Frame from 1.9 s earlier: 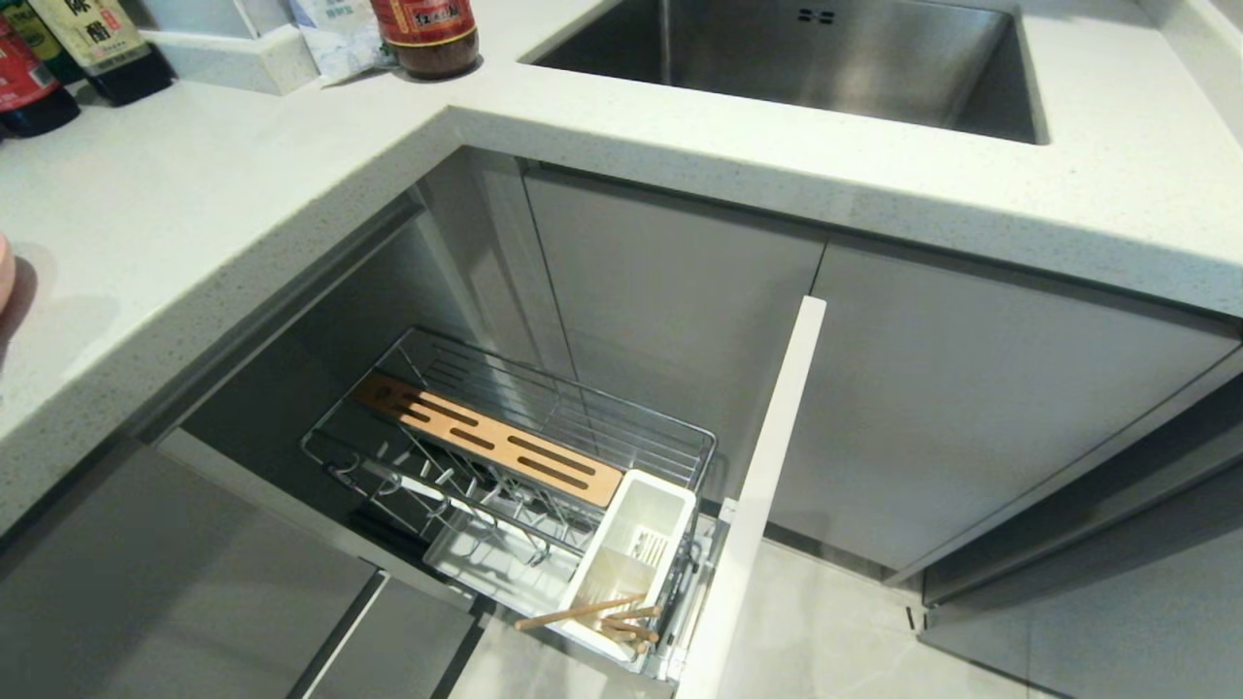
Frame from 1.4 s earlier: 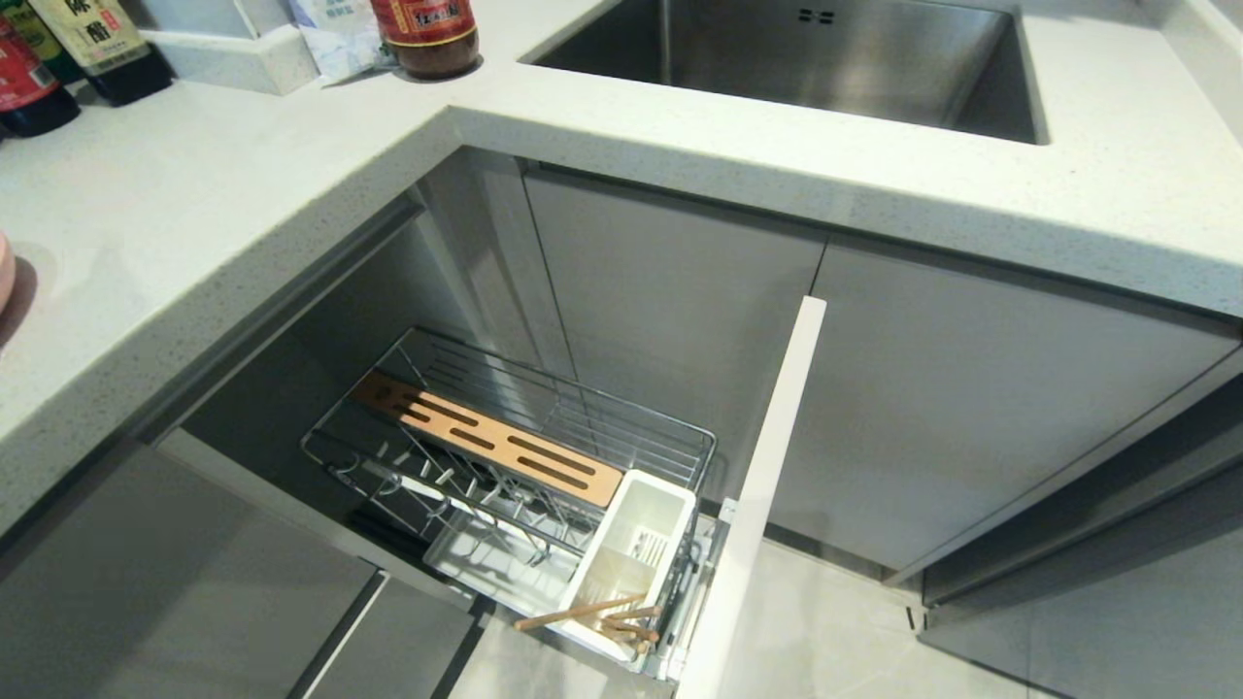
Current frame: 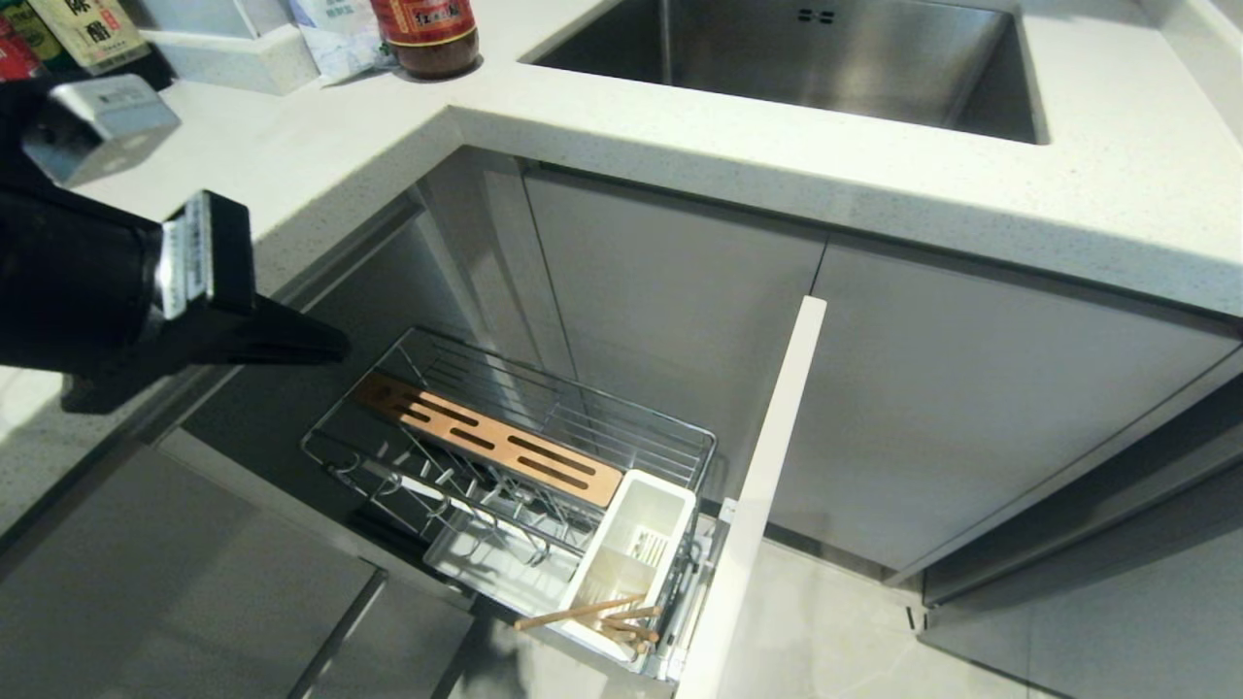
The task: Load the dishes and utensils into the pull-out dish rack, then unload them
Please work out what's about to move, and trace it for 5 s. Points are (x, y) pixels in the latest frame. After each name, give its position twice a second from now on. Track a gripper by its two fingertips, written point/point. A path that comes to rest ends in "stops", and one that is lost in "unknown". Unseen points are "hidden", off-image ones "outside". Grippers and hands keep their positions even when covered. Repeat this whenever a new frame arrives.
robot's left gripper: (341, 344)/(343, 343) (413, 525)/(416, 525) (410, 601)/(483, 605) (434, 638)/(545, 646) (443, 646)/(567, 647) (461, 635)/(583, 631) (469, 629)/(591, 626) (485, 629)/(603, 626) (490, 629)/(603, 624) (544, 622)/(559, 622) (548, 626)/(558, 626)

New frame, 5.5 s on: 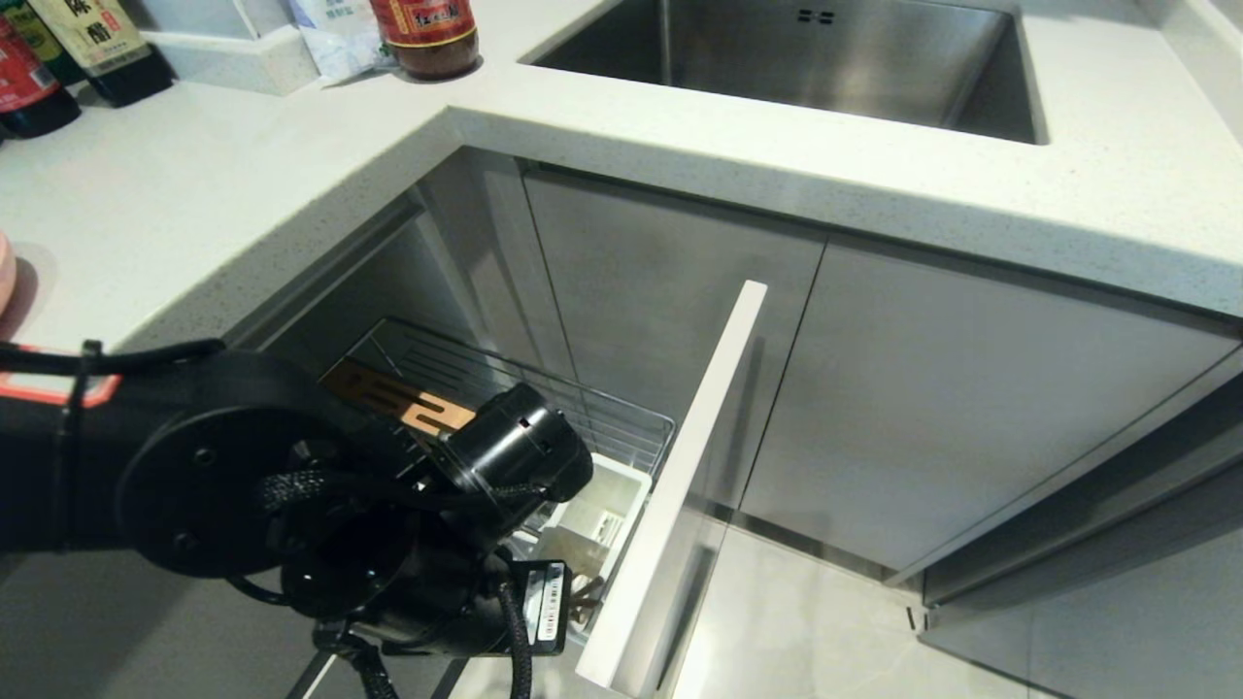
wooden chopstick: (546, 600) (513, 580) (479, 511) (372, 344) (171, 131) hidden hidden hidden hidden hidden hidden
robot's left gripper: (526, 627)/(536, 627) (479, 621)/(491, 621) (424, 554)/(436, 553) (292, 433)/(302, 430) (46, 190)/(52, 181) outside outside outside outside outside outside

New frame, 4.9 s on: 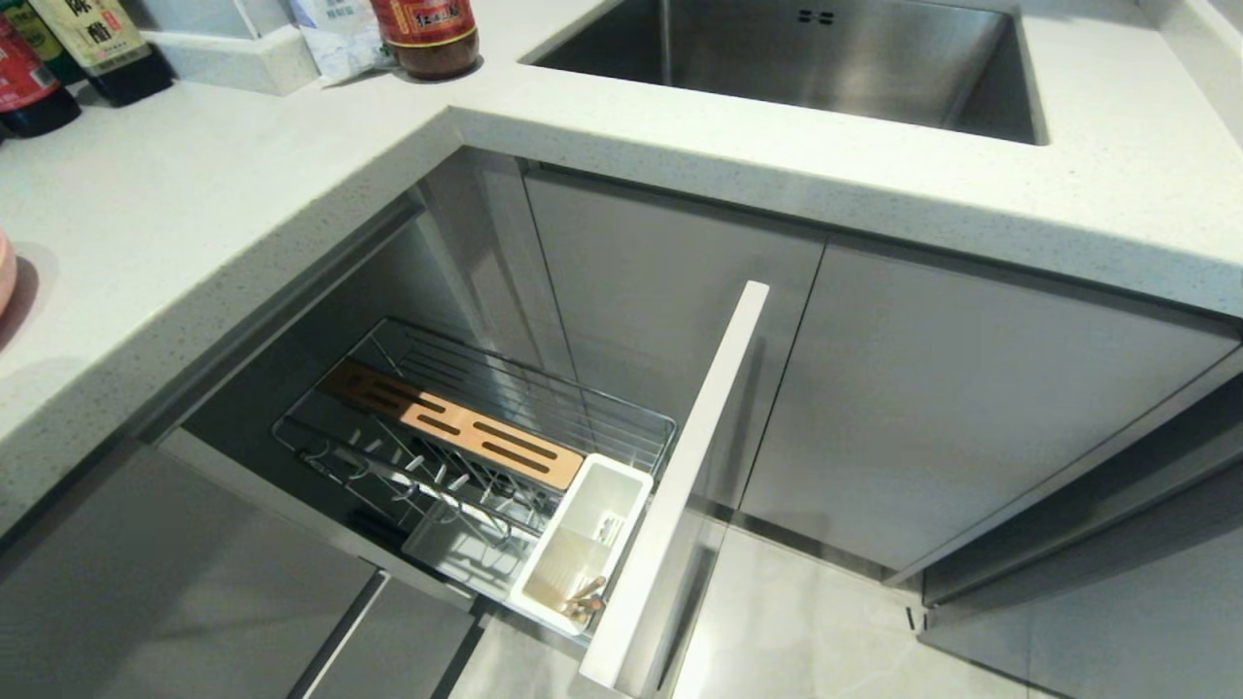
pull-out wire dish rack with grey front panel: (538, 487) (538, 487) (538, 487) (538, 487) (538, 487) (538, 487) (538, 487) (538, 487) (537, 487) (530, 485) (513, 477)
robot's left gripper: outside outside outside outside outside (447, 214)/(449, 213) (651, 408)/(653, 407) (710, 465)/(712, 465) (716, 525)/(718, 525) (699, 532)/(702, 532) (667, 505)/(669, 505)

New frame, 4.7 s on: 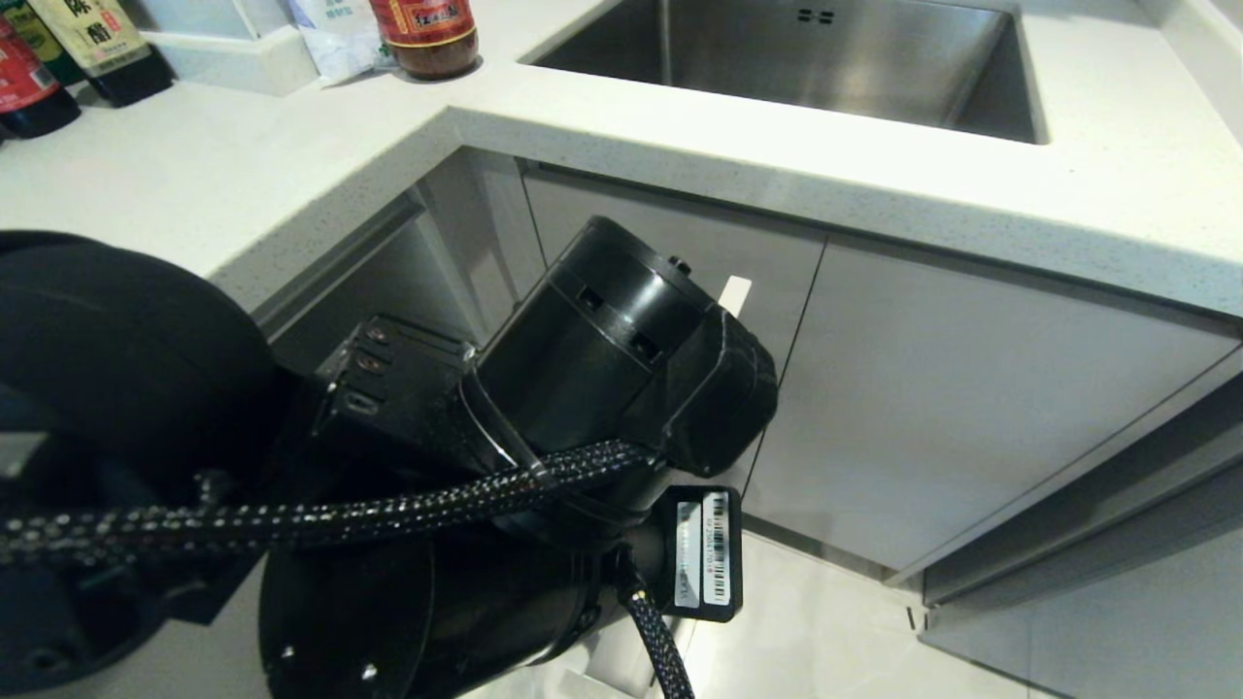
pull-out wire dish rack with grey front panel: (526, 483) (502, 472) (471, 457) (438, 441) (405, 425) (386, 412) (370, 400) stops
robot's left gripper: (687, 523)/(689, 523) (644, 487)/(647, 487) (580, 440)/(582, 440) (500, 391)/(502, 391) (421, 346)/(423, 345) (348, 309)/(350, 309) (347, 309)/(349, 309) (377, 314)/(379, 314) (229, 237)/(232, 237) outside outside

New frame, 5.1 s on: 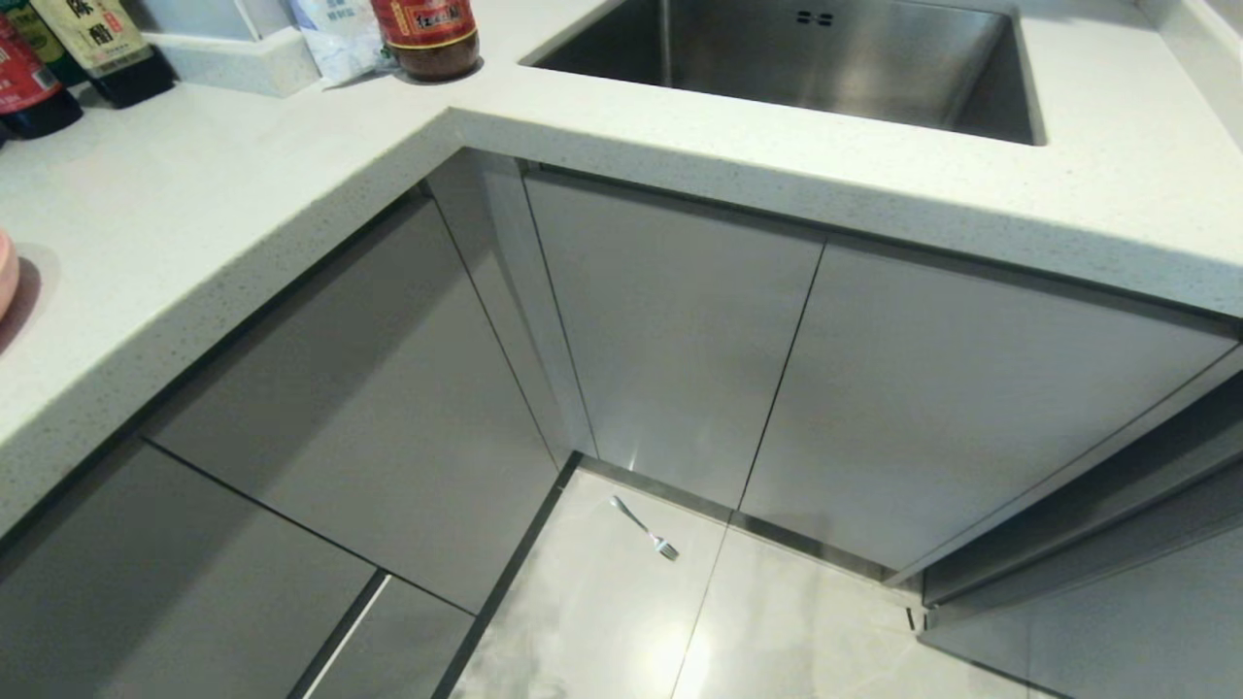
wooden chopstick: hidden hidden hidden hidden hidden hidden (2, 266) (51, 334) (125, 355) (180, 368) (235, 381)
pull-out wire dish rack with grey front panel: (365, 396) (365, 396) (365, 396) (365, 396) (372, 401) (380, 407) (397, 419) (429, 445) (455, 473) (470, 499) (486, 524)

